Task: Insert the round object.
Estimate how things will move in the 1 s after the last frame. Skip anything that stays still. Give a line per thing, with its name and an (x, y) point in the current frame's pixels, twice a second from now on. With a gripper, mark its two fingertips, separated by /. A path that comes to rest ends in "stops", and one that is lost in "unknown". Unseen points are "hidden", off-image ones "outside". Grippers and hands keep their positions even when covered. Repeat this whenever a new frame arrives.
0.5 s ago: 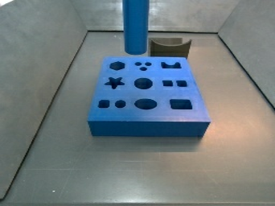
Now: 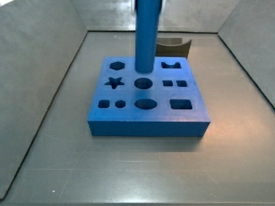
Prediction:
blue cylinder: (147, 31) (145, 47) (149, 61)
robot gripper: (134, 13)/(162, 15) (133, 34)/(160, 37) (138, 51)/(163, 53)

